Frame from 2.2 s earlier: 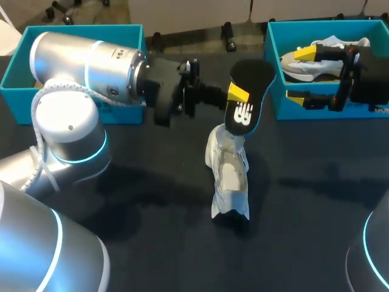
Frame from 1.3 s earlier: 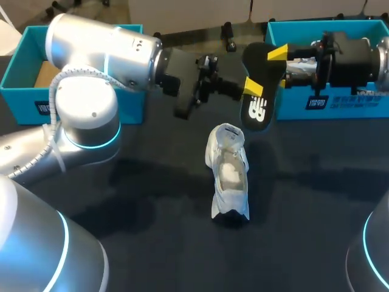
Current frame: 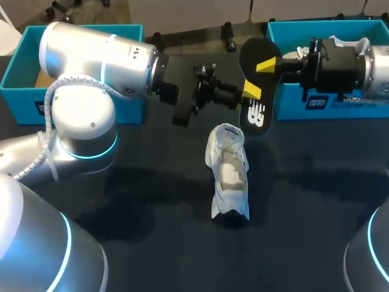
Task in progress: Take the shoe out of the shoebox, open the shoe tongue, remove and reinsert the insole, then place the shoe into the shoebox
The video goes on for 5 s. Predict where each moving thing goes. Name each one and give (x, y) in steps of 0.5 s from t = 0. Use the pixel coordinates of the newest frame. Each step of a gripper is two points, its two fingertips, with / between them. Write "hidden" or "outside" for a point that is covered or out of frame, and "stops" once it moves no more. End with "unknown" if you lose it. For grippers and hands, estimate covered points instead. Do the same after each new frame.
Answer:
black and blue insole: (260, 84) (258, 88) (255, 92) (251, 96) (248, 98) (246, 98) (244, 99) (243, 99) (242, 99) (243, 98) (251, 95)
robot's left gripper: (260, 96)/(256, 103) (254, 91)/(236, 118) (241, 73)/(213, 100) (245, 64)/(208, 86) (248, 66)/(207, 81) (252, 51)/(208, 62) (249, 46)/(205, 51) (255, 47)/(211, 50) (256, 46)/(212, 50) (261, 36)/(217, 45) (241, 45)/(200, 59)
robot's right gripper: (257, 70)/(257, 72) (254, 76)/(254, 77) (251, 79)/(251, 80) (247, 83)/(247, 84) (244, 82)/(244, 83) (242, 84)/(242, 86) (241, 85)/(242, 86) (240, 85)/(240, 86) (239, 85)/(239, 87) (242, 85)/(242, 86) (250, 81)/(250, 82)

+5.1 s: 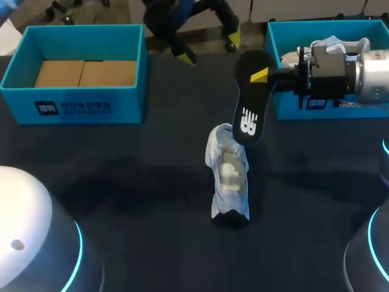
black and blue insole: (253, 95) (255, 96) (257, 100) (261, 99) (264, 98) (268, 97) (265, 96) (263, 95) (262, 95) (262, 96) (261, 98)
robot's left gripper: (236, 46)/(197, 61) (219, 53)/(188, 74) (214, 51)/(191, 78) (208, 50)/(191, 78) (211, 55)/(200, 83) (229, 55)/(223, 84) (250, 57)/(244, 85) (260, 61)/(257, 77) (263, 61)/(261, 74) (265, 68)/(264, 76) (264, 72)/(264, 75)
robot's right gripper: (251, 81)/(251, 82) (253, 81)/(253, 82) (255, 86)/(256, 87) (260, 83)/(260, 84) (262, 80)/(262, 81) (266, 84)/(266, 85) (264, 79)/(264, 81) (259, 79)/(259, 81) stops

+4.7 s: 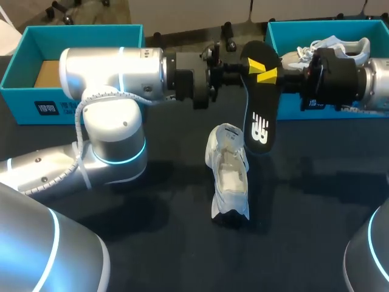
black and blue insole: (261, 96) (261, 99) (260, 105) (260, 116) (260, 121) (260, 124) (260, 125) (260, 127) (257, 129) (249, 130) (246, 130)
robot's left gripper: (265, 70)/(264, 74) (264, 74)/(263, 77) (261, 79)/(261, 81) (259, 89)/(259, 91) (259, 95)/(259, 97) (259, 95)/(259, 98) (259, 95)/(259, 98) (260, 97)/(260, 99) (259, 106)/(258, 109) (251, 108)/(251, 111) (247, 110)/(247, 113)
robot's right gripper: (257, 81)/(257, 82) (259, 78)/(258, 86) (280, 69)/(277, 97) (305, 72)/(302, 102) (316, 74)/(315, 104) (316, 74)/(315, 104) (314, 78)/(314, 105) (318, 90)/(319, 106) (319, 89)/(321, 103) (317, 96)/(321, 101) (312, 123)/(318, 110)

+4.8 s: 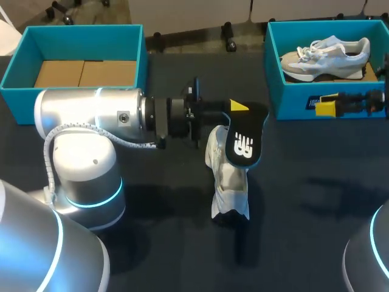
black and blue insole: (246, 131) (245, 129) (243, 125) (241, 122) (237, 127) (234, 133) (229, 139) (224, 145) (219, 149) (219, 152) (222, 157)
robot's left gripper: (248, 110)/(248, 113) (247, 110)/(247, 113) (248, 109)/(248, 112) (246, 106)/(246, 109) (246, 115)/(246, 118) (242, 126)/(243, 129) (236, 140)/(236, 143) (230, 143)/(230, 145) (224, 147)/(224, 150) (223, 151)/(224, 154) (226, 156)/(227, 159)
robot's right gripper: (316, 111)/(320, 103) (308, 134)/(317, 117) (303, 133)/(315, 116) (299, 149)/(307, 122) (289, 163)/(294, 134) (280, 174)/(284, 146) (279, 182)/(281, 153) (265, 187)/(267, 158) (260, 186)/(262, 157) stops

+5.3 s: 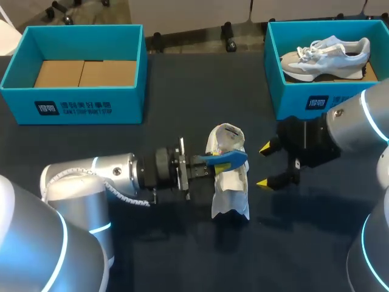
black and blue insole: (225, 162) (226, 165) (220, 165) (215, 168) (215, 169) (215, 166) (217, 163) (219, 162) (223, 162) (226, 163) (230, 163)
robot's left gripper: (230, 161)/(231, 163) (233, 163)/(233, 165) (226, 164)/(226, 167) (220, 169)/(221, 171) (218, 169)/(219, 171) (219, 168)/(219, 170) (220, 162)/(220, 164) (223, 162)/(224, 165) (227, 160)/(227, 162) (229, 163)/(230, 165) (234, 160)/(234, 162)

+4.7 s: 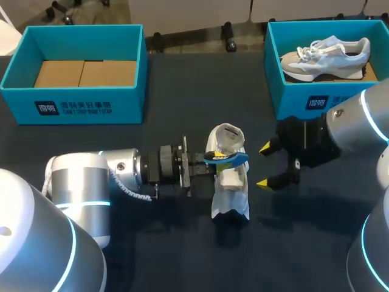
black and blue insole: (227, 162) (231, 164) (232, 167) (232, 172) (231, 173) (231, 174) (231, 173) (233, 173) (234, 171) stops
robot's left gripper: (231, 160)/(231, 163) (238, 162)/(238, 165) (241, 166)/(241, 168) (237, 171)/(237, 173) (235, 175)/(235, 177) (233, 172)/(233, 175) (232, 170)/(233, 173) (235, 163)/(236, 176) (236, 163)/(237, 175) (233, 170)/(233, 172) (232, 170)/(232, 172)

